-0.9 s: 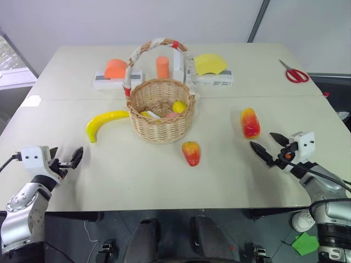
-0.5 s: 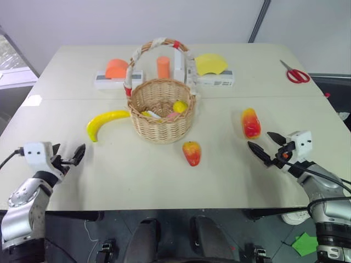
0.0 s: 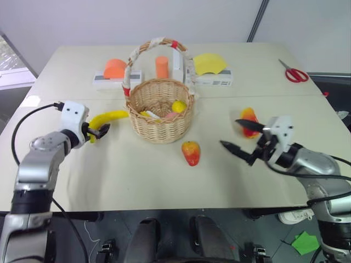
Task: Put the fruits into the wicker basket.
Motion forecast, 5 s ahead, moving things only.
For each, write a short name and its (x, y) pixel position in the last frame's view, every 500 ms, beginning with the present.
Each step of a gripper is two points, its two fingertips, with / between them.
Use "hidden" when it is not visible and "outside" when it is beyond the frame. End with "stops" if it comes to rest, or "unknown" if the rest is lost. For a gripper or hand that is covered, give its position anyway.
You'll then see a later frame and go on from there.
yellow banana: (104, 119) (105, 119) (91, 117) (148, 96) (169, 106) (162, 105) (160, 106) (158, 106) (155, 105) (152, 104) (152, 103)
small red-yellow mango: (191, 153) (191, 153) (191, 153) (191, 153) (191, 153) (192, 152) (185, 137) (173, 107) (166, 105) (159, 110) (160, 110)
long red-yellow mango: (251, 123) (251, 123) (251, 123) (251, 123) (251, 123) (251, 123) (251, 123) (251, 123) (249, 123) (245, 121) (213, 113)
left gripper: (92, 124)/(110, 124) (91, 125)/(104, 126) (78, 124)/(87, 126) (128, 98)/(138, 106) (148, 89)/(163, 101) (145, 127)/(156, 149) (133, 128)/(146, 148) (130, 126)/(145, 144) (145, 125)/(159, 143) (175, 127)/(188, 148) (162, 125)/(176, 145)
right gripper: (219, 141)/(235, 121) (200, 146)/(214, 122) (189, 149)/(201, 123) (185, 141)/(197, 115) (189, 146)/(201, 124) (182, 157)/(195, 140) (177, 145)/(187, 130) (165, 115)/(177, 101) (180, 104)/(197, 92) (239, 119)/(251, 117) (205, 111)/(220, 103)

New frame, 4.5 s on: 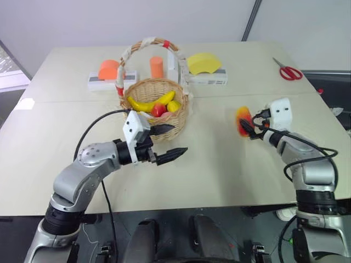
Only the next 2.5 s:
yellow banana: (152, 104) (152, 103) (153, 103) (154, 102) (152, 101) (172, 93)
small red-yellow mango: (159, 110) (160, 110) (160, 110) (161, 110) (161, 109) (180, 100)
long red-yellow mango: (245, 121) (213, 113) (182, 106) (153, 103) (148, 107) (169, 97)
wicker basket: (155, 103) (155, 102) (155, 102) (155, 101) (154, 101) (177, 92)
left gripper: (175, 127)/(188, 148) (162, 125)/(176, 145) (149, 123)/(164, 141) (138, 120)/(155, 137) (137, 113)/(155, 129) (140, 112)/(158, 127)
right gripper: (239, 119)/(251, 117) (205, 111)/(220, 103) (172, 103)/(188, 89) (151, 98)/(167, 79) (170, 86)/(186, 77) (203, 76)/(209, 71)

